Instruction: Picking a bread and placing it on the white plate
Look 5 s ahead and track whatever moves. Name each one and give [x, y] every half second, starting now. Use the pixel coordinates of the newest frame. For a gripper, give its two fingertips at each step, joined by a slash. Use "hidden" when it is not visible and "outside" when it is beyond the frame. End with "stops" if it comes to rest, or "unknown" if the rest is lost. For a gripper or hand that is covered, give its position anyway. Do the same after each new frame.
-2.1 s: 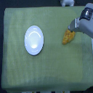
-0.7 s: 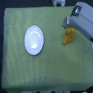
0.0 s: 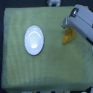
golden bread: [69, 34] [69, 34] [69, 34] [69, 34] [69, 34] [69, 33] [68, 32] [68, 28] [64, 26] [54, 26] [42, 29]
white toy robot: [54, 1] [52, 1] [48, 1] [46, 1] [43, 0] [40, 0] [37, 0] [33, 0] [30, 0] [28, 0] [28, 0]
robot gripper: [64, 28]/[75, 29] [66, 30]/[77, 31] [66, 31]/[77, 31] [67, 31]/[76, 31] [67, 31]/[74, 31] [68, 30]/[74, 31] [68, 29]/[73, 29] [67, 25]/[72, 25] [64, 23]/[69, 23] [53, 22]/[59, 23] [41, 25]/[47, 25]

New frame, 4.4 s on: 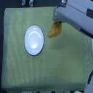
golden bread: [56, 26] [44, 28] [33, 30] [31, 33] [31, 35] [31, 35] [34, 29] [35, 29] stops
robot gripper: [55, 22]/[61, 22] [44, 24]/[49, 25] [32, 27]/[37, 27] [30, 30]/[36, 31] [29, 31]/[35, 32] [28, 32]/[36, 32] [27, 32]/[37, 33] [26, 31]/[38, 33] [29, 25]/[41, 26] [35, 19]/[47, 20] [44, 18]/[56, 19]

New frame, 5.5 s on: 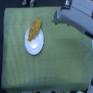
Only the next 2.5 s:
robot gripper: [56, 24]/[68, 25] [65, 27]/[77, 28] [72, 24]/[84, 25] [75, 22]/[87, 23] [72, 23]/[84, 24] [69, 25]/[81, 25]

